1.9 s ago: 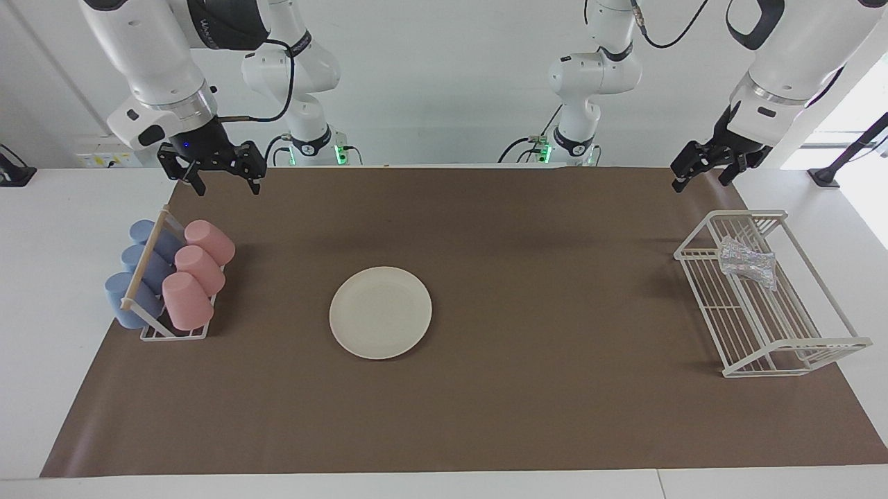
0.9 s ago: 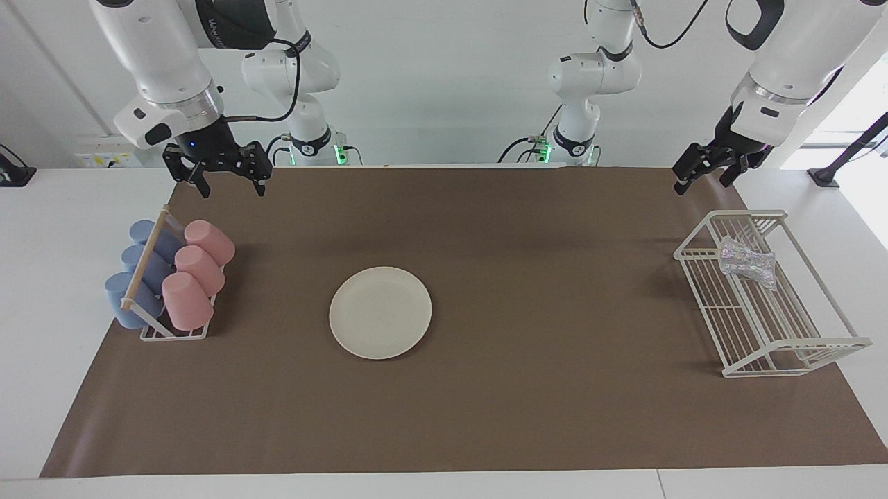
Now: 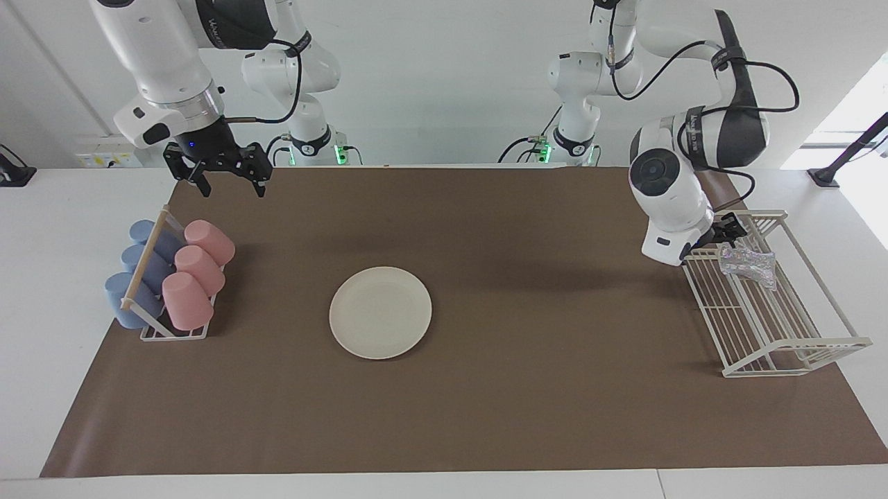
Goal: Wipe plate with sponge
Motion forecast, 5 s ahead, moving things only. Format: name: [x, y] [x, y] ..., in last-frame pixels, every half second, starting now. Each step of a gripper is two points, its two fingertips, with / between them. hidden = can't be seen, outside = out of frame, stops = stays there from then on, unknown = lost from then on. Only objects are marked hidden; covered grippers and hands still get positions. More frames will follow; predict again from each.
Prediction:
silver mesh sponge: [746, 262] [747, 262] [749, 264] [750, 264] [740, 257] [662, 244] [615, 235] [563, 216] [514, 193] [483, 183] [460, 180]
robot's left gripper: [691, 263]/[736, 246] [708, 269]/[750, 252] [729, 263]/[741, 258] [738, 261]/[740, 260] [736, 245]/[739, 244] [657, 231]/[659, 231] [620, 227]/[621, 227] [561, 201]/[561, 202] [529, 183]/[529, 183] [484, 168]/[484, 170] [473, 169]/[473, 170]
robot's right gripper: [210, 193]/[260, 194] [208, 186]/[254, 196] [211, 184]/[253, 198] [223, 176]/[253, 202] [257, 168]/[271, 201] [270, 166]/[280, 201] [275, 167]/[280, 202] [319, 161]/[328, 195] [354, 158]/[364, 192] [376, 166]/[385, 201] [426, 154]/[437, 187]

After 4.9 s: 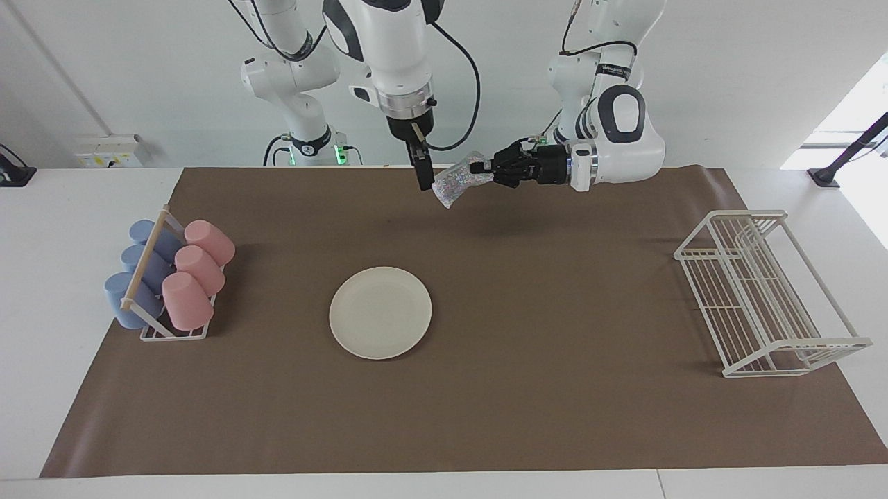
silver mesh sponge: [461, 180] [460, 180] [459, 180] [459, 180] [459, 180] [448, 205] [429, 251] [413, 290] [399, 297] [393, 301] [387, 304]
robot's left gripper: [472, 169]/[472, 170] [470, 169]/[470, 170] [471, 170]/[471, 171] [470, 169]/[470, 171] [470, 169]/[470, 170] [472, 161]/[472, 176] [477, 158]/[477, 180] [500, 183]/[505, 201] [541, 207]/[557, 221] [568, 229]/[595, 238] [594, 239]/[628, 246]
robot's right gripper: [415, 155]/[426, 188] [440, 159]/[450, 192] [443, 164]/[454, 196] [447, 173]/[453, 192] [450, 182]/[451, 185] [438, 196]/[439, 199] [417, 265]/[418, 268] [404, 300]/[405, 302] [372, 313]/[373, 315] [403, 301]/[404, 304] [377, 312]/[378, 315]

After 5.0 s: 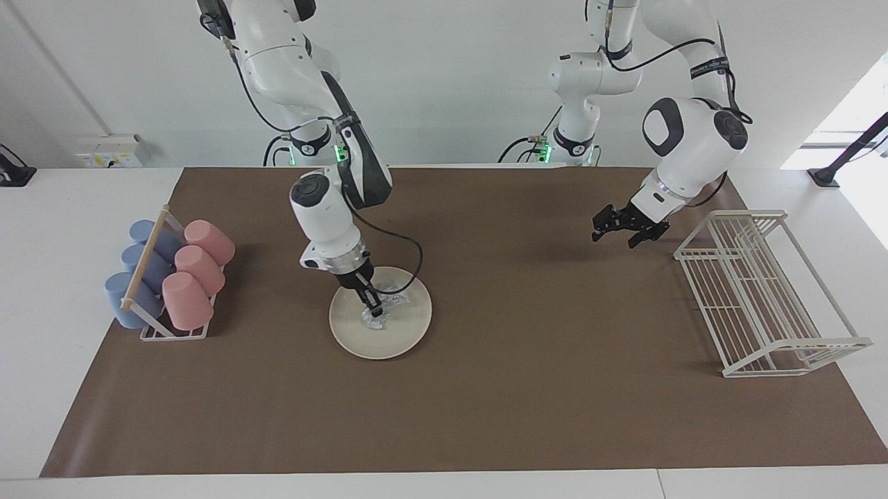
silver mesh sponge: [386, 305] [402, 298] [416, 286] [450, 240] [462, 202] [461, 193] [461, 196] [461, 197] [459, 198] [463, 201] [489, 214]
robot's left gripper: [595, 239]/[628, 246] [602, 242]/[635, 247] [602, 243]/[635, 247] [585, 243]/[615, 246] [550, 226]/[566, 233] [538, 193]/[543, 207] [495, 177]/[502, 198] [467, 178]/[474, 194] [469, 186]/[469, 187] [472, 188]/[473, 189] [508, 208]/[509, 209]
robot's right gripper: [375, 313]/[376, 316] [379, 311]/[381, 314] [403, 298]/[404, 300] [438, 255]/[440, 258] [452, 191]/[453, 194] [449, 199]/[450, 202] [448, 199]/[450, 203] [448, 199]/[450, 203] [448, 200]/[449, 203] [397, 195]/[410, 219] [247, 210]/[285, 230]

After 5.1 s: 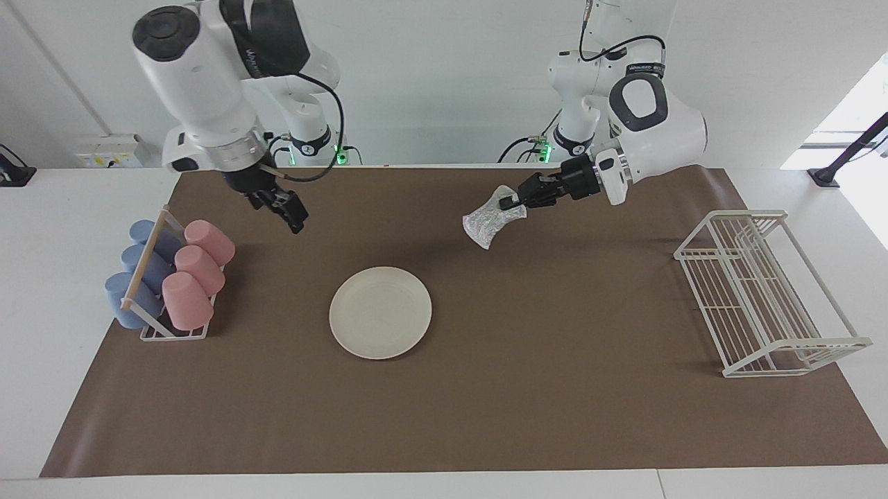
silver mesh sponge: [494, 216] [558, 241] [601, 246] [658, 242] [754, 228] [766, 244] [752, 259] [749, 265] stops
robot's left gripper: [517, 212]/[518, 213] [559, 231]/[560, 231] [615, 234]/[617, 233] [677, 220]/[680, 219] [748, 209]/[750, 207] [746, 245]/[748, 244] [740, 254]/[742, 253] [731, 261]/[746, 252] [713, 268]/[752, 246] [720, 242]/[767, 218] [705, 204]/[749, 188]
robot's right gripper: [226, 213]/[268, 229] [185, 218]/[239, 220] [201, 219]/[252, 219] [208, 205]/[258, 207] [165, 204]/[216, 204] [175, 205]/[226, 203] stops

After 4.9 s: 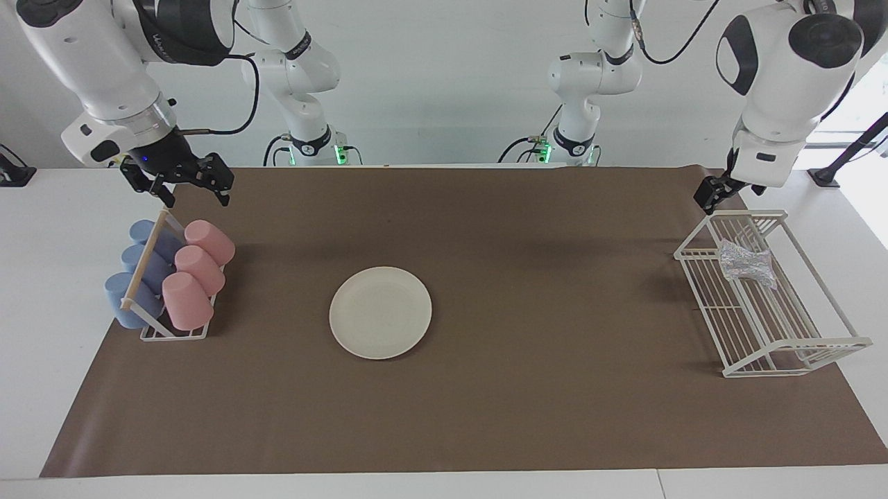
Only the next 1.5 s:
robot's left gripper: [710, 212]/[756, 192] [675, 203]/[715, 194] [668, 200]/[711, 194] [666, 196]/[711, 193]

